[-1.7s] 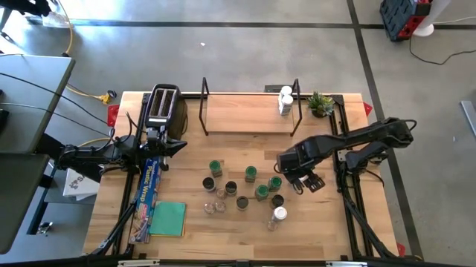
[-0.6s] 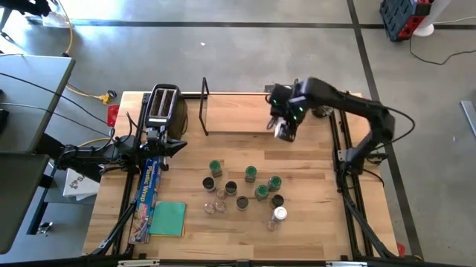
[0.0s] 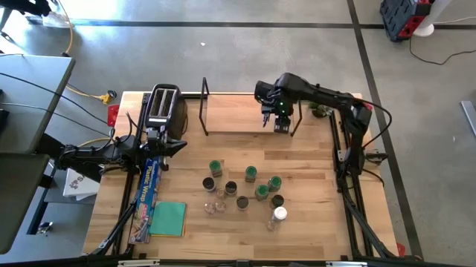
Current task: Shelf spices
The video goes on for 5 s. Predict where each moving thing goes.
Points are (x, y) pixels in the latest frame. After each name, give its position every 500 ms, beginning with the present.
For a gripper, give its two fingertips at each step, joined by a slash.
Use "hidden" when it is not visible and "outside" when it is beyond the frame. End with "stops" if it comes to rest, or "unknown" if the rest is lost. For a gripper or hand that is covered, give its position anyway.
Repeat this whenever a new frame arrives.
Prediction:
robot's right gripper: (284, 123)/(285, 115) (286, 118)/(288, 109) (287, 117)/(289, 107) (287, 118)/(289, 107) (284, 109)/(289, 98) (281, 129)/(282, 126) (282, 127)/(282, 127) (284, 122)/(284, 122) (285, 121)/(286, 120) stops

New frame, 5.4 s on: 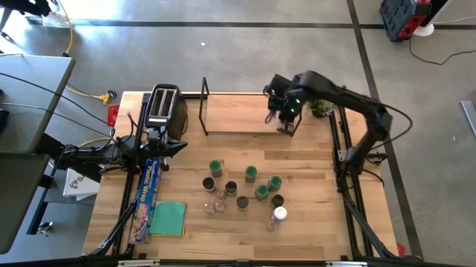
white-capped spice jar: (279, 215) hidden hidden hidden hidden hidden hidden (285, 170) (285, 155) (285, 131) (285, 131)
robot's right gripper: (282, 123)/(282, 123) (284, 191)/(282, 187) (276, 224)/(278, 207) (276, 220)/(287, 208) (277, 222)/(286, 209) (275, 220)/(283, 207) (276, 217)/(282, 209) (293, 208)/(296, 199) (289, 134)/(291, 125) (285, 132)/(287, 124) (285, 130)/(287, 122)

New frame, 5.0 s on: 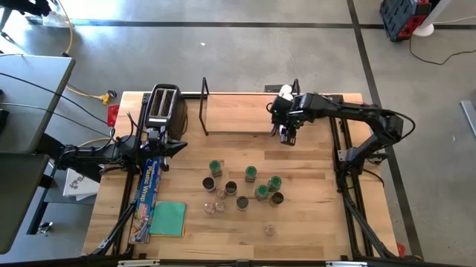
white-capped spice jar: (285, 131) (286, 128) (286, 126) (287, 123) (288, 122) stops
robot's right gripper: (285, 130)/(287, 122) (285, 129)/(288, 120) (285, 128)/(289, 118) (286, 124)/(290, 114) (288, 123)/(291, 113) (289, 123)/(292, 113) (292, 124)/(295, 112) (290, 117)/(293, 105) (292, 124)/(293, 118) (294, 116)/(294, 116) (288, 116)/(288, 116)

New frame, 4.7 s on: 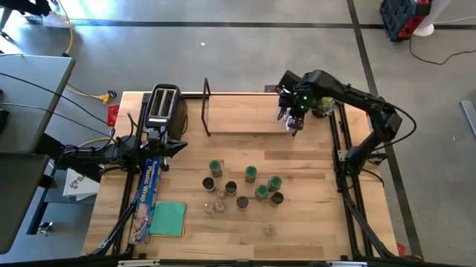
white-capped spice jar: (292, 122) (291, 120) (318, 127) (321, 126) (321, 126) (322, 126) (321, 126) (322, 128) (324, 148) (324, 163) (324, 163)
robot's right gripper: (293, 117)/(293, 117) (289, 116)/(289, 116) (286, 111)/(286, 111) (318, 124)/(318, 124) (313, 125)/(313, 125) (325, 117)/(325, 117) (322, 122)/(322, 122) (323, 125)/(323, 125) (324, 147)/(324, 147) (316, 158)/(316, 158) (330, 158)/(330, 158)

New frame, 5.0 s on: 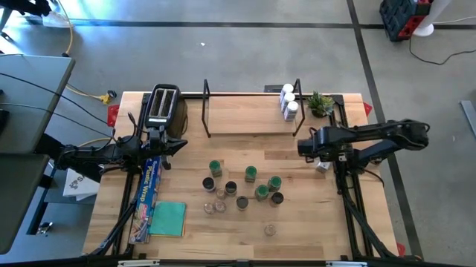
white-capped spice jar: (324, 163) (322, 164) (310, 164) (274, 166) (272, 167) (271, 167) (271, 167) (268, 165) (269, 169) stops
robot's left gripper: (187, 142)/(187, 142) (188, 145)/(188, 145) (188, 145)/(188, 145) (188, 147)/(188, 147) (187, 158)/(187, 158) stops
robot's right gripper: (330, 158)/(330, 158) (329, 164)/(329, 164) (309, 165)/(309, 165) (294, 157)/(295, 155) (291, 174)/(289, 162) (284, 171)/(282, 158) (279, 171)/(276, 158) (277, 167)/(276, 160) (281, 163)/(281, 161) (278, 165)/(275, 153) (277, 165)/(267, 156)

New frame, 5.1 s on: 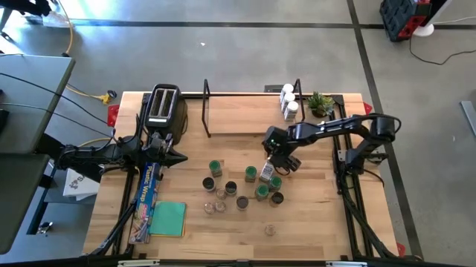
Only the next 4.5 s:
white-capped spice jar: (268, 170) (266, 169) (295, 165) (303, 174) (302, 180) (301, 181) (301, 181) (301, 181) (304, 185) (322, 201)
robot's right gripper: (277, 166)/(268, 157) (273, 165)/(267, 158) (309, 162)/(306, 154) (313, 178)/(316, 169) (311, 187)/(318, 174) (311, 194)/(319, 181) (311, 195)/(318, 182) (308, 194)/(314, 181) (311, 198)/(313, 189) (322, 213)/(329, 208)

